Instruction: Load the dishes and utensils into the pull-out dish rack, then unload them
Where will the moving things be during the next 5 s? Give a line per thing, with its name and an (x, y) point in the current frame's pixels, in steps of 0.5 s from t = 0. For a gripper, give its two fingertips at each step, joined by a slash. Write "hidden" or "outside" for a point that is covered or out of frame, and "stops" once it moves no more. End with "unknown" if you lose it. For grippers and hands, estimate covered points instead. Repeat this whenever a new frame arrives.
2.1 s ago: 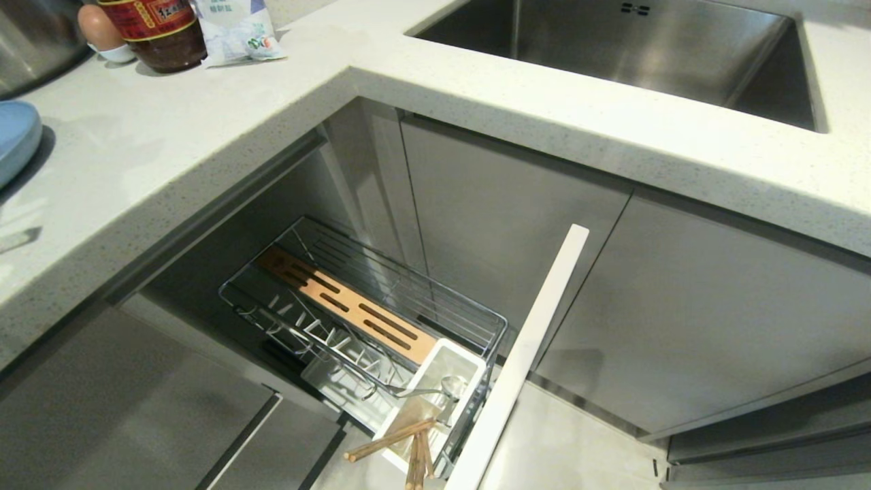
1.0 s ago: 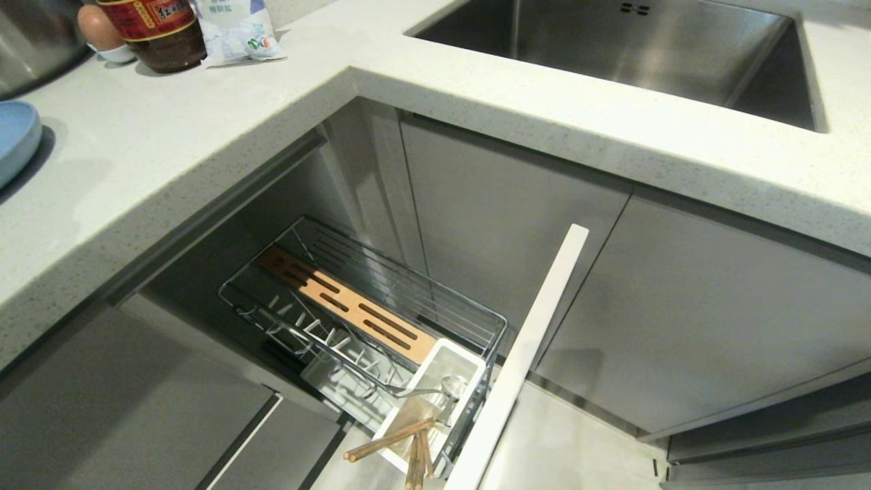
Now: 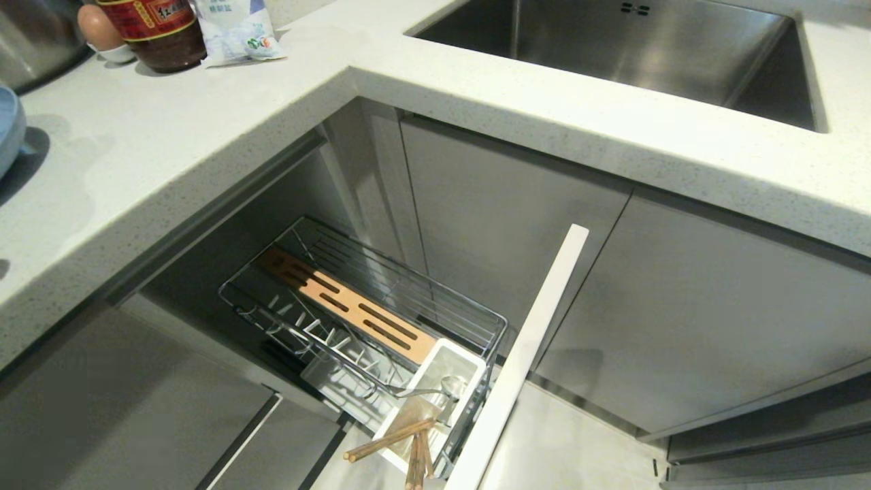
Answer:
blue plate: (3, 128) (11, 142) (12, 144) (12, 144) (12, 144) (12, 144) hidden hidden hidden hidden (12, 144)
robot's left gripper: outside outside outside outside outside outside outside (218, 211)/(220, 211) (342, 331)/(343, 331) (379, 377)/(381, 377) (377, 386)/(389, 381)

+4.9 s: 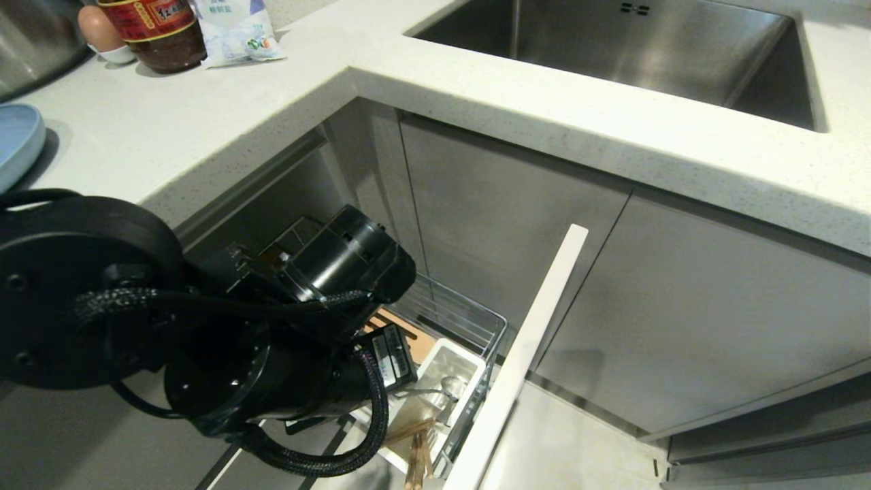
metal fork: (406, 389) (406, 389) (406, 389) (406, 389) (406, 389) (406, 389) (408, 387) (408, 384) (401, 377) (388, 362) (336, 305)
robot's left gripper: (382, 385)/(384, 385) (366, 391)/(413, 370) (366, 403)/(433, 373) (374, 403)/(444, 371) (374, 406)/(446, 373) (388, 400)/(433, 380) (411, 390)/(413, 389) (409, 387)/(412, 386) (403, 373)/(406, 371) (383, 365)/(387, 363) (359, 347)/(362, 345)

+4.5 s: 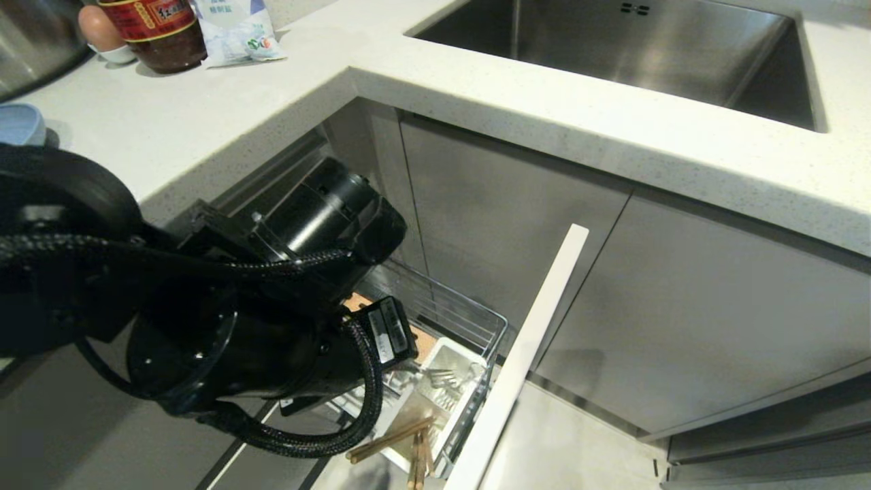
metal fork: (392, 366) (339, 309) (286, 252) (172, 121) hidden hidden hidden hidden hidden hidden hidden
robot's left gripper: (385, 366)/(388, 364) (361, 349)/(365, 347) (296, 282)/(300, 279) (66, 102)/(69, 97) outside outside outside outside outside outside outside

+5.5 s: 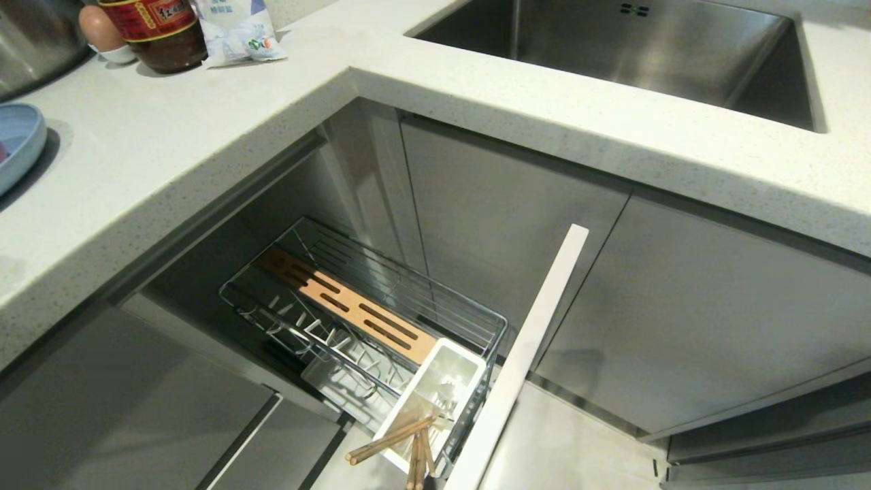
robot's left gripper: outside outside outside outside outside outside (165, 148)/(166, 147) (289, 323)/(290, 323) (305, 402)/(309, 403) (296, 453)/(354, 466) (294, 471)/(369, 483)

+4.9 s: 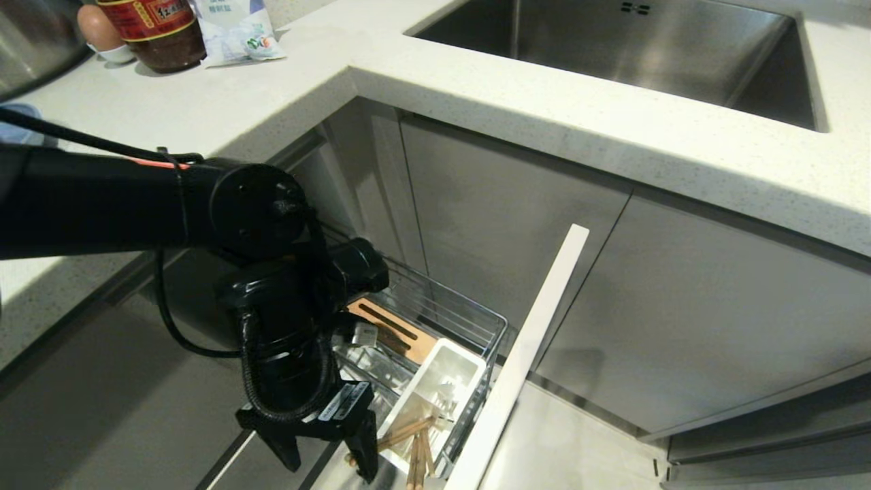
wooden chopstick: (391, 438) (391, 438) (391, 438) (389, 437) (388, 435) (386, 433) (384, 434) (375, 432) (359, 426) (331, 387) (228, 346)
robot's left gripper: (293, 470)/(366, 483) (300, 476)/(383, 483) (311, 474)/(396, 477) (316, 476)/(401, 478) (333, 475)/(389, 476) (360, 476)/(366, 477) (362, 478)/(368, 478) (344, 481)/(351, 481) (329, 471)/(336, 472) (306, 439)/(312, 440) (204, 409)/(210, 411)

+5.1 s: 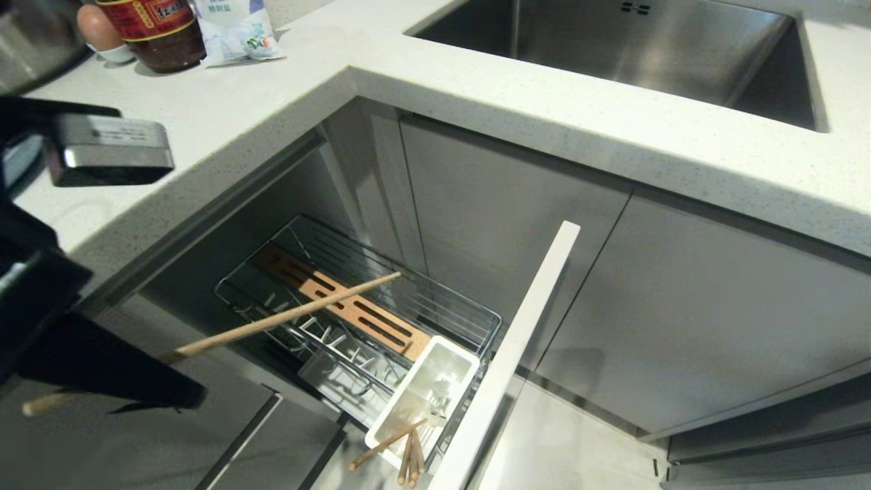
wooden chopstick: (214, 340) (109, 179) hidden hidden hidden hidden hidden hidden hidden hidden hidden
robot's left gripper: (184, 407)/(189, 409) (19, 303)/(23, 303) outside outside outside outside outside outside outside outside outside

